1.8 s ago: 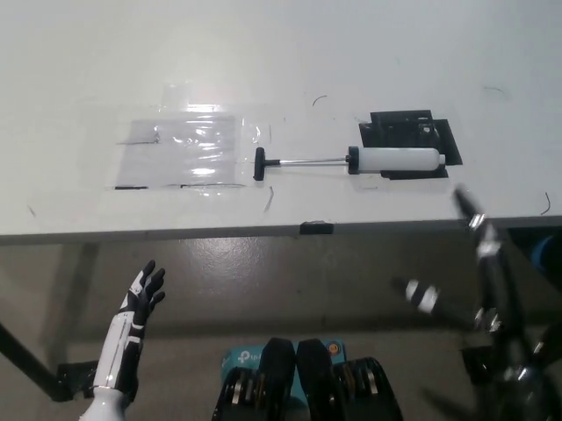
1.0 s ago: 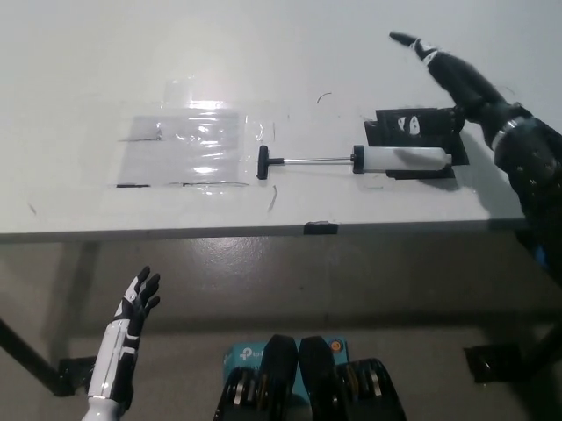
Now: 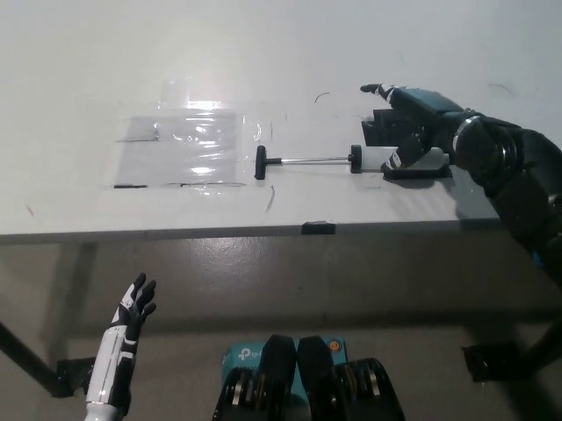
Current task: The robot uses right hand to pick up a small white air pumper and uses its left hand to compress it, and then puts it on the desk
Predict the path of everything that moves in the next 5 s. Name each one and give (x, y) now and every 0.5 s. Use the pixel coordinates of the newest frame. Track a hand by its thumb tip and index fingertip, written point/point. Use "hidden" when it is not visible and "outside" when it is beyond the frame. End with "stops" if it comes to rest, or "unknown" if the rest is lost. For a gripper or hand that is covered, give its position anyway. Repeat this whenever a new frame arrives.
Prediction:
small white air pump with black T-handle: (355, 160) (355, 160) (355, 160) (355, 160) (355, 160) (355, 160) (349, 155) (342, 143) (332, 138) (313, 164) (308, 193)
left robot hand: (135, 318)/(142, 275) (134, 319)/(141, 276) (133, 319)/(140, 276) (133, 319)/(140, 276) (132, 319)/(138, 276) (129, 318)/(135, 275) (129, 317)/(135, 275) (128, 314)/(133, 272) (126, 310)/(131, 267) (117, 301)/(122, 256) (85, 227)/(96, 169)
right robot hand: (384, 169)/(363, 89) (385, 172)/(363, 94) (386, 175)/(361, 101) (387, 182)/(358, 114) (393, 192)/(367, 130) (389, 186)/(368, 136) (378, 171)/(370, 135) (371, 163)/(366, 127) (362, 162)/(354, 126) (346, 188)/(329, 152) (350, 216)/(322, 175)

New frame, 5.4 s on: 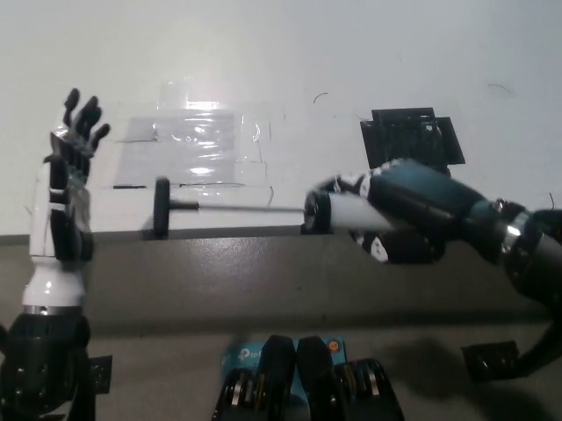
small white air pump with black T-handle: (304, 211) (315, 225) (314, 217) (303, 221) (296, 230) (297, 218) (304, 223) (349, 200) (370, 147) (381, 112) (393, 144)
left robot hand: (58, 160)/(75, 91) (98, 165)/(132, 83) (116, 186)/(153, 100) (133, 197)/(166, 111) (170, 201)/(190, 122) (225, 189)/(227, 125) (224, 215)/(223, 157) (51, 249)/(59, 191) (6, 336)/(19, 268) (24, 378)/(44, 313) (13, 379)/(33, 314)
right robot hand: (354, 234)/(318, 189) (362, 248)/(330, 204) (361, 241)/(331, 196) (343, 244)/(313, 200) (315, 251)/(288, 209) (295, 239)/(264, 197) (302, 243)/(275, 201) (348, 221)/(322, 178) (374, 169)/(360, 125) (386, 134)/(378, 94) (392, 177)/(378, 122)

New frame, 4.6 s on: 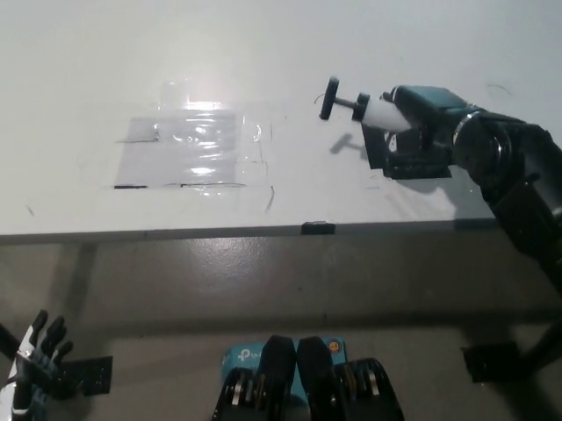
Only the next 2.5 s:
small white air pump with black T-handle: (383, 115) (395, 151) stops
left robot hand: (24, 379)/(44, 313) (11, 379)/(31, 314) (37, 340)/(59, 277) (71, 301)/(94, 241) (96, 294)/(116, 247) (97, 293)/(114, 249)
right robot hand: (387, 137)/(383, 97) (393, 187)/(377, 128) (410, 163)/(407, 69) (425, 167)/(443, 35) (378, 291)/(426, 196) (345, 319)/(385, 239)

